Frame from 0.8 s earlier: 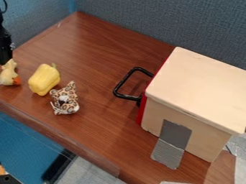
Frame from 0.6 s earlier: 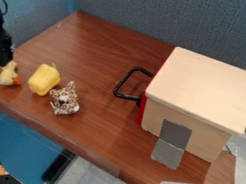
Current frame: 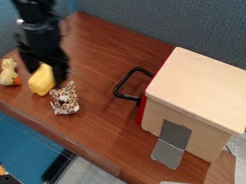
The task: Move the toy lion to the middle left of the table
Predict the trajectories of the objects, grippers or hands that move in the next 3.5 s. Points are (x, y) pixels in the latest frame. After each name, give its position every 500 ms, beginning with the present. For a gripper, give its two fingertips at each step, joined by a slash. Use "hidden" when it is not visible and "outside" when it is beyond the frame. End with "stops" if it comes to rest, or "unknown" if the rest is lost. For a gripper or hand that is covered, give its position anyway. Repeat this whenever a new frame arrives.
spotted plush toy lion: (65, 99) (65, 99) (61, 99) (61, 79) (54, 63) (46, 53) (44, 48) (54, 50)
black robot gripper: (32, 73)/(58, 86) (51, 89)/(76, 104) (54, 96)/(71, 107) (56, 77)/(70, 85) (49, 62)/(64, 69) (40, 52)/(54, 58) (33, 43)/(49, 49) (29, 35)/(49, 42)

